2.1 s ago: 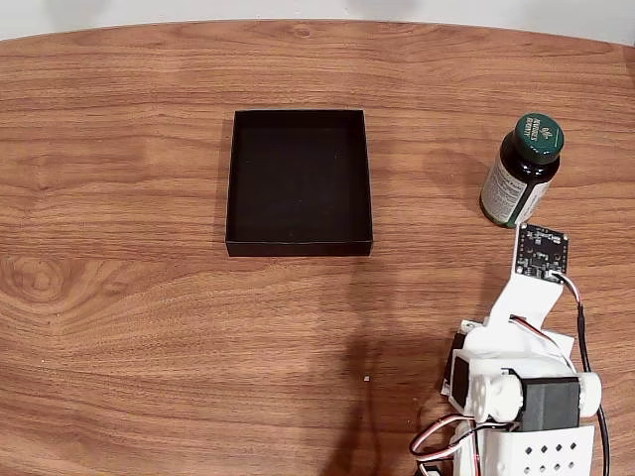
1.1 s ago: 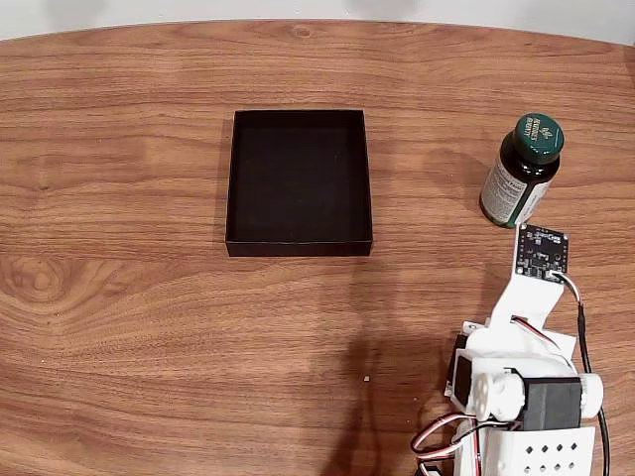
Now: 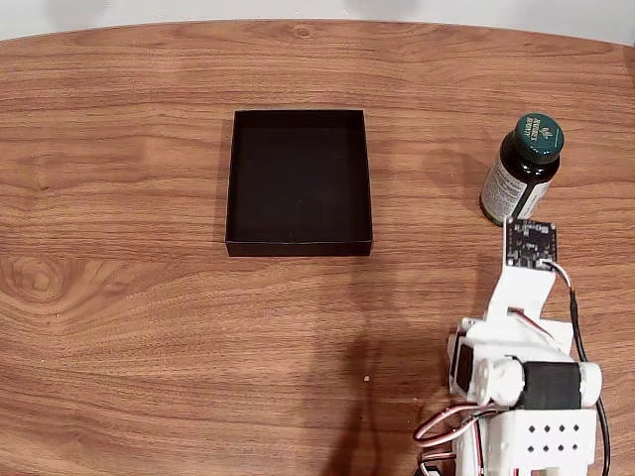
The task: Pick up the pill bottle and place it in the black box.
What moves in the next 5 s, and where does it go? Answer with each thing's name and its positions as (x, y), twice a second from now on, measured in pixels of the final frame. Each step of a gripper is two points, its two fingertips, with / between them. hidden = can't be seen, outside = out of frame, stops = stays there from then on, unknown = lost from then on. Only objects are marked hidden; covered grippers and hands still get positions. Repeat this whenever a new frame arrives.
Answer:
pill bottle with green cap: (522, 172) (522, 172) (522, 172) (522, 172) (522, 172) (522, 172) (522, 171) (519, 167) (514, 160) (508, 155) (492, 162)
gripper: (514, 219)/(512, 228) (529, 148)/(522, 169) (545, 102)/(535, 129) (591, 111)/(577, 143) (606, 125)/(591, 157) (594, 123)/(581, 155) (589, 104)/(576, 135) (585, 87)/(573, 117) (585, 80)/(576, 105) (565, 74)/(559, 96) (549, 74)/(543, 96)

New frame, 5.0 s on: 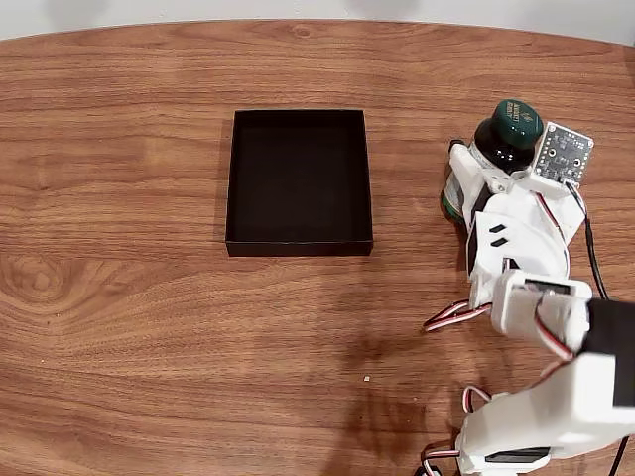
pill bottle with green cap: (492, 162) (473, 148) (411, 146) (351, 159) (317, 141) (303, 140) (299, 144) stops
gripper: (549, 74)/(543, 96) (539, 59)/(532, 78) (466, 59)/(457, 73) (394, 73)/(380, 86) (356, 44)/(337, 62) (346, 57)/(328, 72) (343, 70)/(326, 83) (335, 73)/(324, 87) (325, 75)/(318, 98) (336, 71)/(332, 107) (352, 55)/(348, 94)

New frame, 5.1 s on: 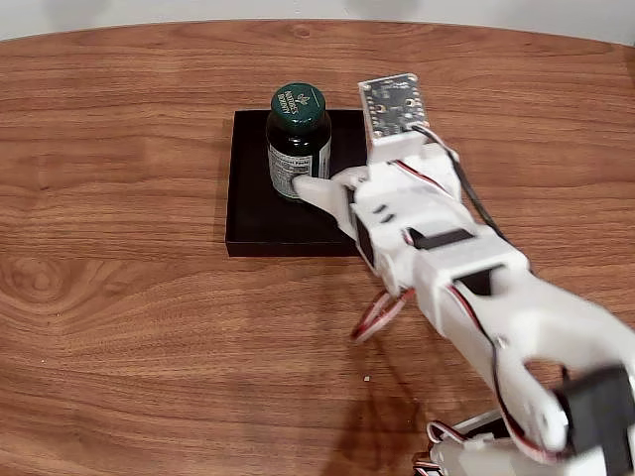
gripper: (366, 53)/(360, 92) (428, 72)/(420, 106) (458, 102)/(450, 134) (480, 126)/(472, 157) (492, 188)/(492, 196) (488, 226)/(488, 226) stops

